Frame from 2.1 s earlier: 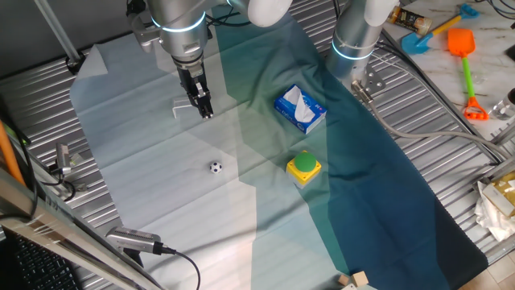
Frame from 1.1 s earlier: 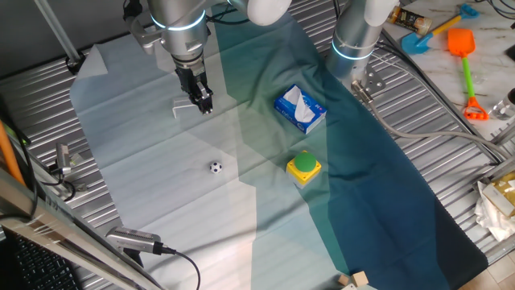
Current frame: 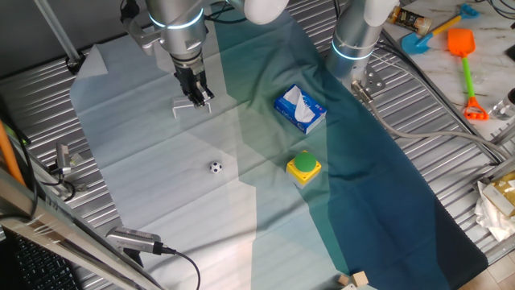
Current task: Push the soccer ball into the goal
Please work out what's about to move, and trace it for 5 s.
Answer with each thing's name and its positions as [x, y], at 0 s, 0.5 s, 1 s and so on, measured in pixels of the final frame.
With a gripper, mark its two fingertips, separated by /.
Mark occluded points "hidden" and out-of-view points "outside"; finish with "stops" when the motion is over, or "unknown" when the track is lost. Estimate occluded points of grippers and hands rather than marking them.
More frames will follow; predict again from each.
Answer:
gripper: [199, 107]/[199, 107] [199, 107]/[199, 107] [199, 108]/[199, 108] [198, 118]/[198, 118] [198, 125]/[198, 125] stops

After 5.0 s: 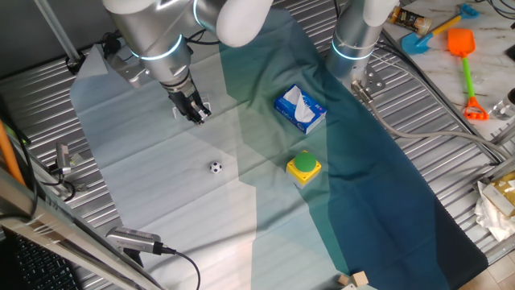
small black-and-white soccer ball: [216, 168] [216, 168] [216, 168] hidden hidden hidden hidden hidden [215, 167] [208, 161] [205, 160]
gripper: [199, 124]/[199, 124] [207, 138]/[207, 138] [215, 163]/[215, 163] [223, 183]/[223, 183] [224, 185]/[224, 185] [225, 186]/[225, 186] [224, 184]/[224, 184] [224, 181]/[224, 181] [224, 172]/[224, 172] [220, 158]/[220, 158] [221, 159]/[221, 159]

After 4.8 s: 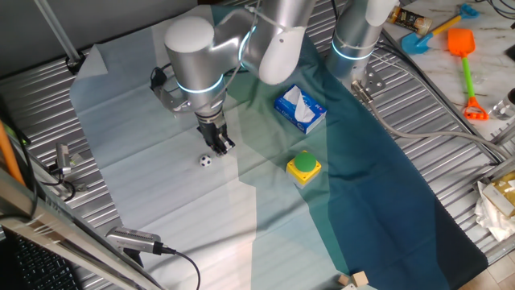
small black-and-white soccer ball: [205, 160] [205, 160] [205, 160] [205, 160] [204, 157] [201, 155] [200, 154] [197, 151] [192, 149] stops
gripper: [221, 155]/[221, 155] [219, 164]/[219, 164] [213, 167]/[213, 167] [209, 172]/[209, 172] [210, 164]/[210, 164] [210, 164]/[210, 164] [208, 164]/[208, 164] [204, 162]/[204, 162] [202, 151]/[202, 151] [201, 149]/[201, 149] [200, 154]/[200, 154]

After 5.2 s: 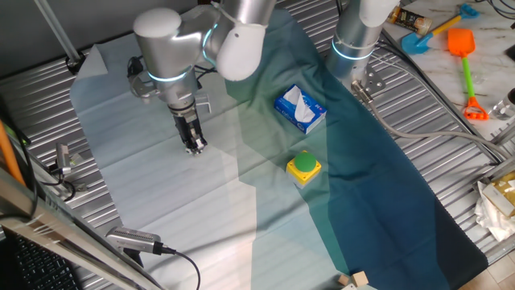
gripper: [198, 156]/[198, 156] [193, 159]/[193, 159] [194, 156]/[194, 156] [195, 151]/[195, 151] [197, 146]/[197, 146] stops

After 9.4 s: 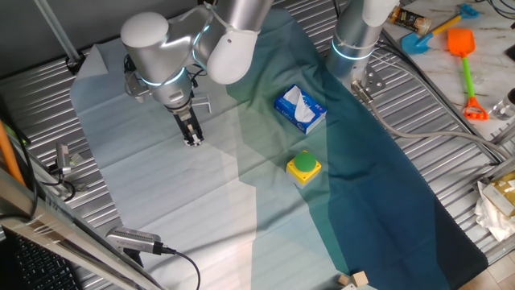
small black-and-white soccer ball: [189, 140] [189, 140] [189, 140] [189, 140] [187, 137] [185, 127] [184, 121] [183, 120] [183, 118] [183, 118] hidden
gripper: [198, 146]/[198, 146] [198, 146]/[198, 146] [198, 146]/[198, 146] [193, 149]/[193, 149] [192, 148]/[192, 148] [191, 139]/[191, 139] [194, 125]/[194, 125] [194, 124]/[194, 124] [194, 127]/[194, 127] [192, 129]/[192, 129] [190, 130]/[190, 130]

